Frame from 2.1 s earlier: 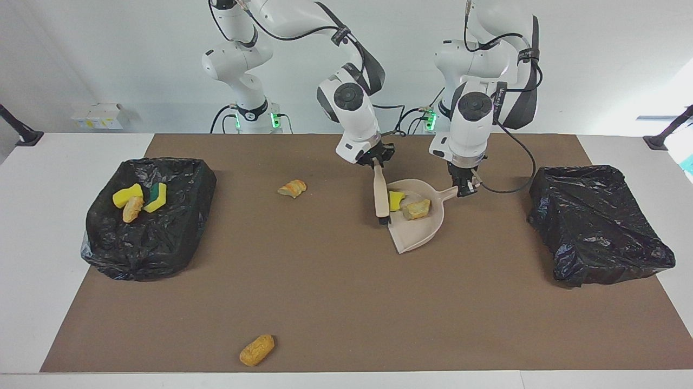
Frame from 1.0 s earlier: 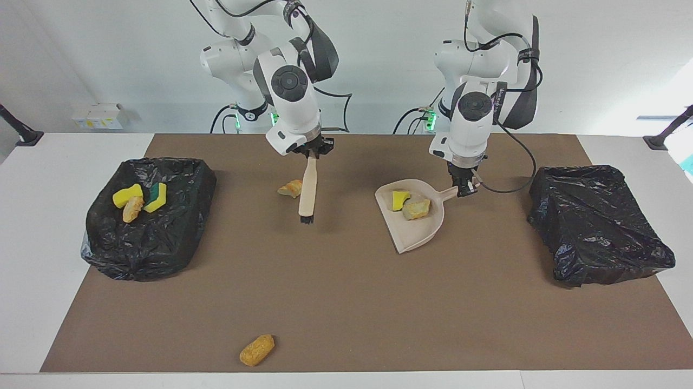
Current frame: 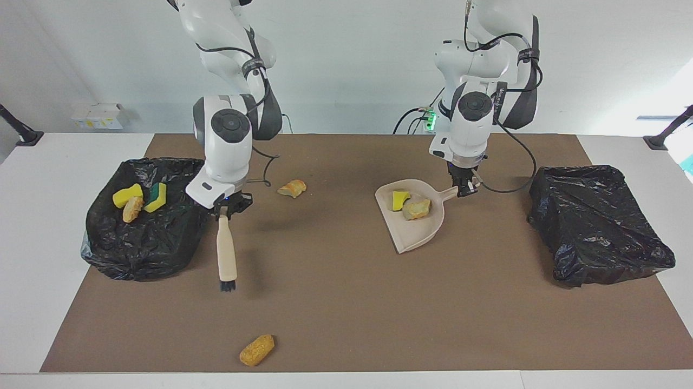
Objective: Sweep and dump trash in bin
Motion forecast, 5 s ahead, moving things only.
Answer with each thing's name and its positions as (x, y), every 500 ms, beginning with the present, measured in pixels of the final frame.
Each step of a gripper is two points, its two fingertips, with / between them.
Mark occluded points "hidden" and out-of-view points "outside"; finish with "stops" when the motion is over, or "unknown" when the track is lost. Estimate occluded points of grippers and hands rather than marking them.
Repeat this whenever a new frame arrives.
beige hand brush: (225, 249) (217, 295) (225, 329) (243, 333) (281, 299) (319, 264) (351, 234) (367, 214) (370, 199) (316, 200) (282, 192)
oblong golden nugget: (257, 349) (257, 349) (257, 349) (266, 345) (303, 313) (344, 278) (376, 245) (393, 225) (403, 210) stops
robot's right gripper: (218, 217)/(228, 216) (205, 265)/(215, 264) (212, 298)/(222, 297) (221, 300)/(231, 298) (258, 272)/(267, 268) (296, 248)/(303, 244) (327, 223)/(333, 219) (363, 193)/(369, 189) (353, 181)/(359, 177) (301, 170)/(310, 169) (293, 162)/(300, 166)

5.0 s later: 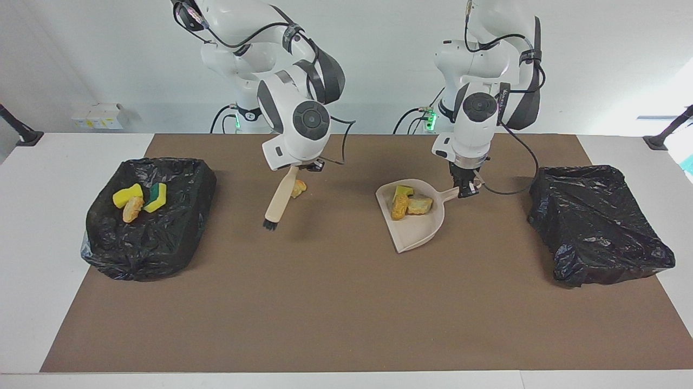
beige hand brush: (283, 194) (285, 178) (290, 175) (301, 183) (309, 189) (307, 190) (300, 191) (319, 200) (349, 196) (379, 186) (383, 175)
orange-crusted pastry piece: (292, 188) (292, 188) (292, 187) (301, 194) (316, 204) (327, 212) (328, 212) (336, 211) (364, 206) (391, 199) (395, 207)
robot's right gripper: (292, 164)/(300, 167) (298, 147)/(305, 152) (303, 153)/(308, 157) (314, 166)/(320, 170) (332, 171)/(339, 174) (315, 166)/(322, 168) (306, 166)/(313, 168) (322, 176)/(330, 177) (348, 176)/(355, 177) (380, 163)/(387, 163) (389, 152)/(396, 151)

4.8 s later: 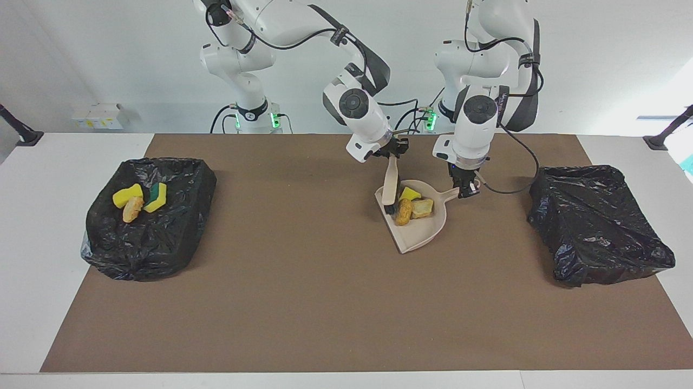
beige hand brush: (390, 180) (371, 166) (357, 153) (351, 150) stops
beige dustpan: (415, 214) (418, 221) (434, 225) (481, 223) (553, 209) (620, 188) (655, 181) (666, 196) (672, 199) (671, 193) (637, 193)
yellow sponge piece: (410, 194) (410, 203) (421, 209) (461, 210) (526, 198) (591, 178) (626, 175) (627, 194) (613, 210) (606, 214) hidden
pale bread chunk: (421, 207) (425, 212) (438, 215) (481, 213) (549, 198) (616, 177) (655, 175) (648, 203) (620, 228) (607, 236) (607, 236)
oblong golden nugget: (404, 212) (410, 221) (426, 228) (475, 230) (549, 218) (619, 197) (645, 196) (616, 234) (605, 249) stops
orange-crusted pastry piece: (396, 204) (394, 211) (405, 219) (449, 224) (519, 215) (587, 194) (613, 192) (589, 221) (582, 232) stops
robot's left gripper: (457, 189)/(461, 197) (455, 189)/(461, 196) (454, 187)/(462, 192) (495, 176)/(506, 180) (552, 162)/(565, 165) (617, 133)/(630, 136) (688, 130)/outside outside outside outside (686, 136)/outside
robot's right gripper: (390, 158)/(398, 157) (374, 140)/(382, 139) (343, 125)/(350, 125) (346, 132)/(353, 132) (338, 134)/(355, 134) (326, 140)/(353, 140) (288, 157)/(318, 155) (242, 163)/(276, 160) (201, 165)/(238, 162) (190, 164)/(228, 163) (191, 164)/(228, 163)

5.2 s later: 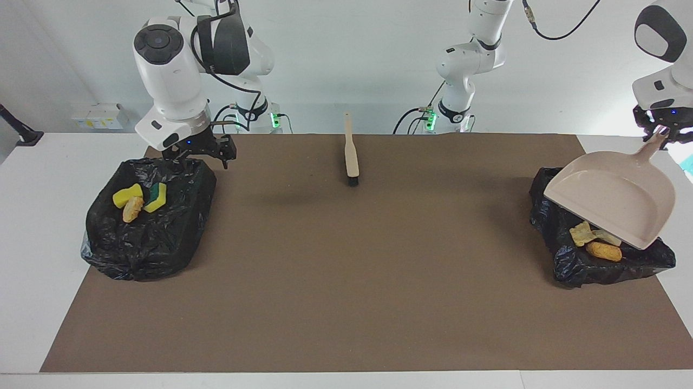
beige dustpan: (613, 194) (557, 203) (495, 211) (425, 227) (378, 244) (355, 250) stops
robot's left gripper: (647, 138)/(661, 144) (561, 143)/(575, 146) (489, 156)/(502, 157) (419, 175)/(430, 175) (369, 200)/(379, 201) (353, 205)/(362, 206) (346, 209)/(359, 210) (345, 210)/(375, 212) (399, 208)/(430, 205) (468, 186)/(502, 185) (522, 170)/(557, 170)
robot's right gripper: (185, 167)/(224, 167) (155, 164)/(196, 166) (140, 147)/(181, 150) (161, 139)/(199, 141) stops

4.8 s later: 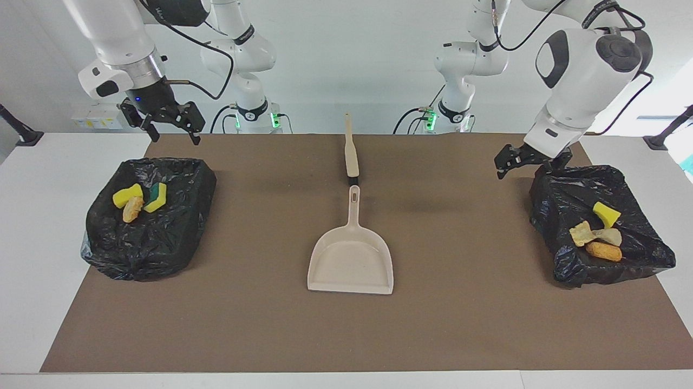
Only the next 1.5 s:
robot's left gripper: (503, 176)/(538, 176) (541, 153)/(578, 153) (539, 132)/(577, 133) (532, 125)/(570, 125)

